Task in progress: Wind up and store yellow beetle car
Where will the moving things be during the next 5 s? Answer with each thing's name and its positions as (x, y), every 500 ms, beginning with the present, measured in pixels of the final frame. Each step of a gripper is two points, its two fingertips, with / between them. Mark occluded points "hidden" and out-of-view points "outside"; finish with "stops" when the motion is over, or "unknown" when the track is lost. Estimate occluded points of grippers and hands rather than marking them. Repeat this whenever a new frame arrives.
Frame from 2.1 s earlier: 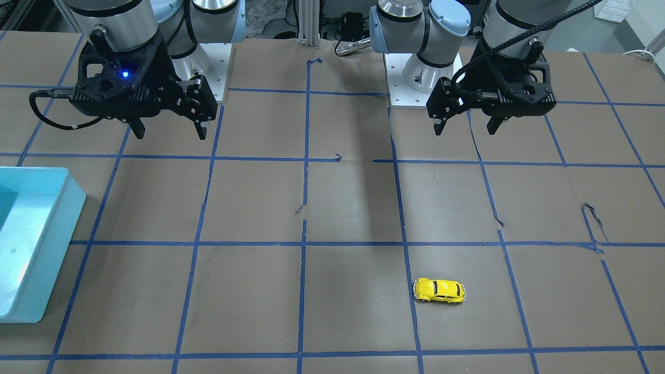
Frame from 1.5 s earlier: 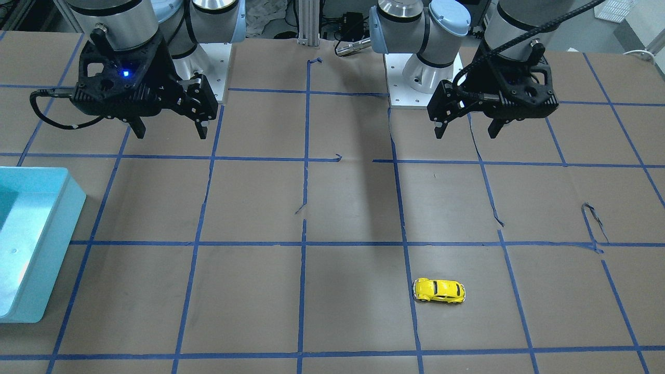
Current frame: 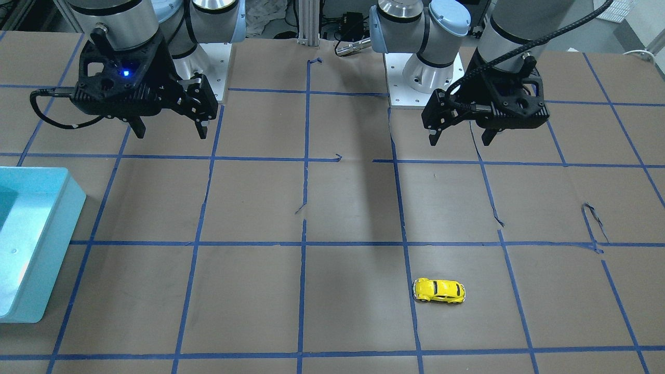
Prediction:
yellow beetle toy car: (439, 291) (439, 291) (439, 291) (439, 291) (439, 291) (439, 291) (439, 291) (438, 291) (435, 290) (433, 289) (414, 288)
robot's left gripper: (481, 145)/(434, 145) (480, 146)/(434, 147) (480, 164)/(443, 181) (471, 202)/(454, 234) (458, 233)/(452, 271) (449, 258)/(448, 297) (451, 266)/(452, 305) (447, 269)/(449, 305) (443, 272)/(445, 305) (439, 280)/(441, 299) (420, 282)/(422, 301)

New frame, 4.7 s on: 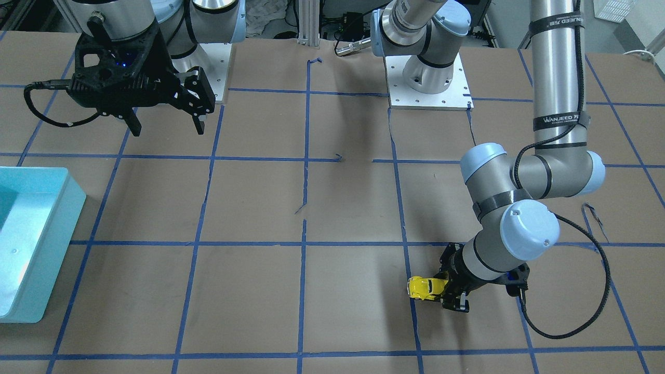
yellow beetle toy car: (432, 289) (405, 288) (397, 287) (393, 286) (401, 289) (414, 290) (428, 291) (439, 289) (450, 288) (445, 286) (418, 284)
robot's left gripper: (436, 282)/(438, 300) (407, 280)/(409, 299) (394, 278)/(396, 297) (395, 280)/(397, 299) (404, 282)/(406, 301) (419, 284)/(421, 302) (431, 284)/(434, 302) (441, 283)/(443, 301) (455, 281)/(457, 299) (460, 281)/(462, 299) (460, 276)/(464, 303)

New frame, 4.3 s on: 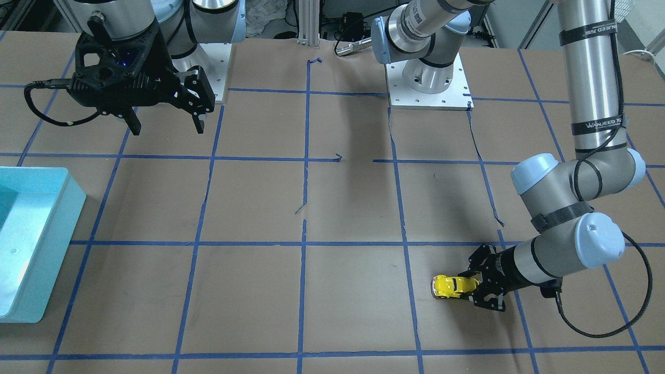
yellow beetle toy car: (456, 287) (429, 285) (402, 283) (372, 281) (353, 279) stops
robot's left gripper: (459, 281)/(461, 299) (460, 280)/(462, 301) (469, 268)/(473, 297) (509, 238)/(505, 270) (562, 197)/(542, 234) (573, 196)/(545, 229) (575, 186)/(536, 209) (548, 179)/(499, 188) (559, 177)/(511, 184) (565, 178)/(519, 185) (556, 175)/(510, 182)
robot's right gripper: (201, 129)/(143, 131) (201, 129)/(143, 130) (201, 129)/(143, 130) (201, 129)/(143, 130) (201, 129)/(143, 130) (200, 129)/(142, 130) (202, 129)/(144, 131) (243, 168)/(188, 180) (321, 214)/(283, 240) (358, 234)/(349, 271) (350, 254)/(360, 291)

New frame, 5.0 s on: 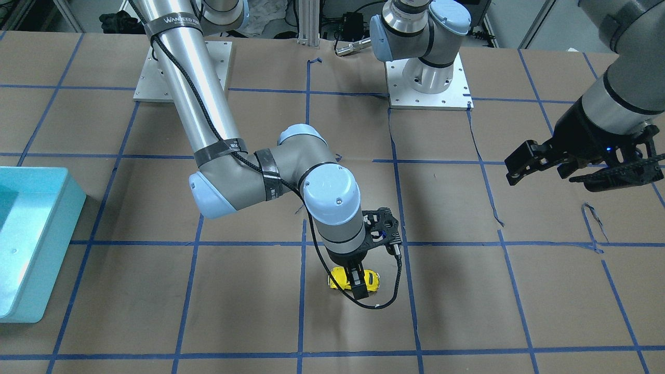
yellow beetle toy car: (353, 279) (348, 281) (343, 283) (285, 276) (175, 262) (66, 247) (7, 240) (10, 242) stops
robot's left gripper: (556, 175)/(510, 182) (554, 175)/(509, 181) (550, 176)/(505, 182) (548, 176)/(503, 182) (544, 176)/(498, 182) (539, 171)/(492, 175) (518, 164)/(469, 165) (504, 159)/(456, 160) (500, 156)/(453, 156) (501, 159)/(454, 160) (501, 161)/(455, 162)
robot's right gripper: (350, 253)/(360, 290) (342, 264)/(351, 298) (343, 272)/(348, 292) (277, 268)/(275, 291) (151, 255)/(136, 278) (34, 238)/(13, 260) outside outside outside (9, 147)/outside (92, 107)/(36, 131)

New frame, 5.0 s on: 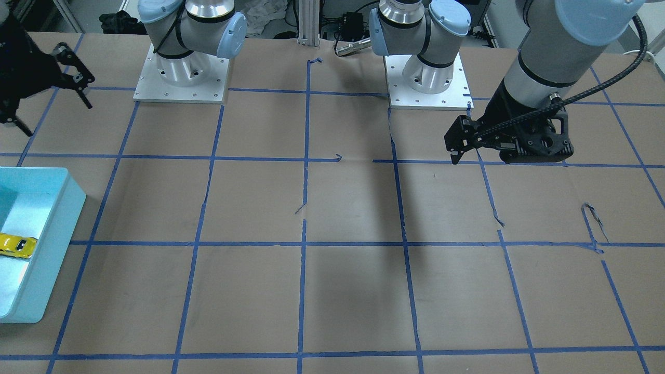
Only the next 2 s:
robot's right gripper: (90, 107)/(34, 132) (181, 95)/(123, 107) (207, 96)/(149, 101) (206, 112)/(148, 114) (207, 118)/(151, 116)

